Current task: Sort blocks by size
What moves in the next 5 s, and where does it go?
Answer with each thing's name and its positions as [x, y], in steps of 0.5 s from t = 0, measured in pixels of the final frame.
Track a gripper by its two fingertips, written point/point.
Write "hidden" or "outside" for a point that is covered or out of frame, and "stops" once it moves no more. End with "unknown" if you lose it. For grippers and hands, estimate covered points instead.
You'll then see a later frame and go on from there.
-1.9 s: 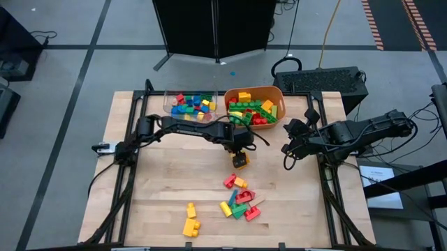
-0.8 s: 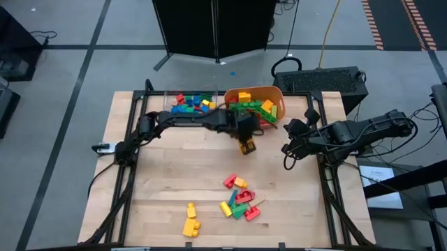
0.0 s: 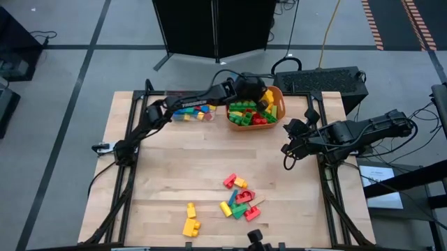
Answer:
large yellow studded block: [267, 98] [271, 109] stops
red studded block: [230, 181] [230, 181] [230, 181] [230, 181] [230, 181] hidden hidden [239, 169] [241, 166] stops
robot's left gripper: [266, 90]/[267, 91] [265, 90]/[269, 97] [232, 128]/[232, 137] [234, 159]/[235, 170] [226, 165]/[230, 175] [226, 174]/[231, 183] [227, 175]/[231, 184] [230, 167]/[233, 172] [233, 159]/[234, 165] [240, 157]/[242, 170] [239, 160]/[242, 173]

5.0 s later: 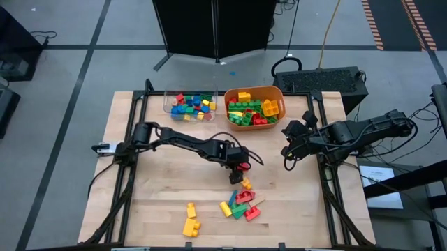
red studded block: [242, 165] [245, 156] [251, 133] [254, 121] [257, 108] stops
small yellow studded block: [246, 183] [246, 183] [246, 183] [246, 183] [246, 183] [246, 183] [246, 183] [245, 183] [250, 184] [275, 188] [283, 185]
robot's left gripper: [239, 160]/[242, 173] [239, 161]/[242, 166] [248, 121]/[252, 127] [250, 96]/[255, 100] [250, 91]/[257, 103] [241, 137]/[238, 152] [251, 167]/[242, 181] [252, 173]/[242, 185] [250, 174]/[243, 184] [247, 173]/[247, 173] [247, 160]/[247, 161]
robot's right gripper: [282, 131]/[282, 130] [282, 131]/[283, 130] [283, 131]/[283, 130] [282, 130]/[282, 130] [281, 131]/[281, 130] [281, 131]/[281, 131] [281, 131]/[281, 131] [281, 132]/[281, 132] [281, 132]/[281, 132] [282, 132]/[282, 132] [286, 142]/[286, 142]

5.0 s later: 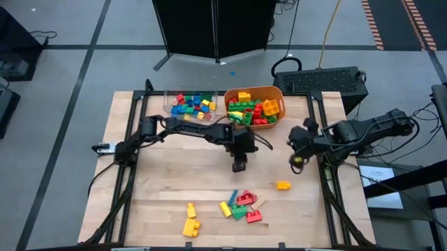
small yellow studded block: [283, 185] [283, 185] [283, 185] hidden hidden hidden [253, 112] [251, 109] [250, 107] [247, 108] [245, 109]
robot's left gripper: [247, 160]/[247, 161] [239, 147]/[239, 148] [217, 128]/[217, 130] [206, 132]/[205, 138] [207, 132]/[205, 141] [208, 133]/[207, 142] [232, 118]/[232, 128] [248, 106]/[248, 117] [252, 114]/[250, 125] [254, 109]/[252, 121] [256, 112]/[255, 123]
robot's right gripper: [286, 142]/[286, 142] [289, 172]/[289, 172] [283, 186]/[283, 184] [282, 194]/[285, 180] [278, 186]/[280, 178] [262, 175]/[263, 170] [248, 115]/[251, 110] [246, 107]/[248, 101] [243, 109]/[245, 103] [243, 108]/[245, 102] [239, 111]/[242, 104]

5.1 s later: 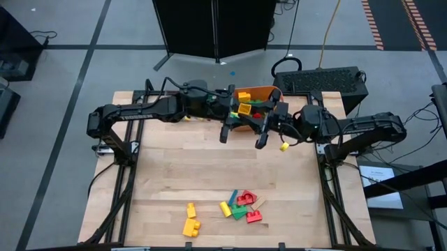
small yellow studded block: [244, 109] [244, 105] [241, 82] [233, 112] stops
red curved studded block: [245, 199] [245, 199] [245, 199] [245, 199] [245, 199] [245, 199] [244, 193] [242, 184] [240, 174] [241, 160] [242, 157]
red studded block: [254, 217] [254, 217] [254, 217] [254, 217] [254, 217] [254, 217] [249, 210] [242, 198] [235, 185] [231, 167] [230, 164]
green studded block: [239, 208] [239, 208] [239, 208] [239, 208] [239, 208] [239, 208] [237, 201] [234, 187] [230, 174] hidden [233, 151]
thin blue block: [233, 197] [233, 197] [233, 197] [233, 197] [233, 197] [233, 197] [230, 192] [224, 184] [219, 176] stops
yellow cylinder block: [226, 208] [226, 208] [226, 208] [226, 208] [226, 208] [226, 208] [225, 209] [223, 210] [222, 211] [217, 213] [212, 216]
red arch block: [250, 195] [250, 195] [250, 195] [250, 195] [250, 195] [250, 195] hidden hidden hidden [249, 176] [249, 176]
robot's left gripper: [256, 113]/[255, 121] [256, 107]/[255, 113] [245, 84]/[247, 89] [242, 102]/[246, 112] [225, 141]/[224, 152] [215, 153]/[211, 164] [209, 134]/[206, 145] [205, 124]/[202, 136] [202, 123]/[200, 135] [200, 111]/[200, 123] [215, 123]/[213, 135]
robot's right gripper: [239, 112]/[242, 103] [243, 107]/[247, 98] [281, 82]/[287, 70] [276, 90]/[281, 78] [272, 138]/[273, 128] [255, 190]/[255, 182] [252, 219]/[252, 212] [257, 228]/[257, 221] [238, 188]/[239, 183] [223, 159]/[224, 154] [267, 149]/[267, 143]

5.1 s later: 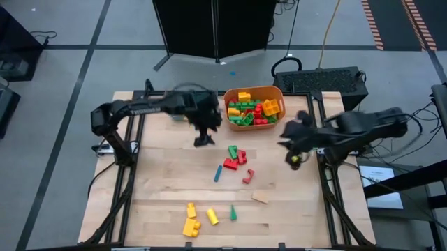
red curved studded block: [242, 157] [242, 157] [242, 157] [242, 156] [242, 156] [242, 156] [242, 156] [242, 156] [242, 155] [243, 150] [244, 145]
red studded block: [230, 164] [230, 164] [231, 164] [231, 164] [232, 158] [234, 126] [236, 103] [240, 109] [240, 108] [239, 106] [237, 104]
robot's left gripper: [216, 131]/[214, 143] [233, 147]/[229, 160] [234, 158]/[231, 171] [231, 160]/[229, 172] [233, 160]/[233, 167] [242, 106]/[244, 113] [235, 94]/[240, 104] [241, 136]/[236, 147] [242, 146]/[235, 155] [241, 146]/[233, 154] [235, 135]/[232, 145]
robot's right gripper: [277, 143]/[279, 138] [295, 126]/[297, 121] [299, 126]/[301, 121] [299, 126]/[302, 121] [299, 125]/[302, 120] [299, 125]/[302, 120] [299, 125]/[302, 120] stops

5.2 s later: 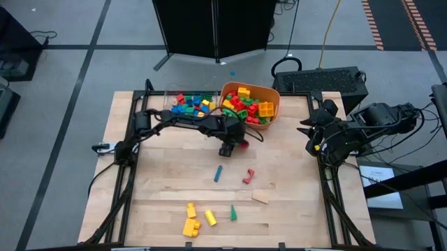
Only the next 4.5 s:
robot's left gripper: [234, 137]/[232, 146] [232, 140]/[231, 145] [246, 124]/[246, 130] [252, 89]/[255, 94] [258, 93]/[262, 105] [273, 130]/[270, 142] [267, 124]/[268, 136] [266, 119]/[268, 130] [255, 142]/[248, 152] [254, 143]/[245, 152]

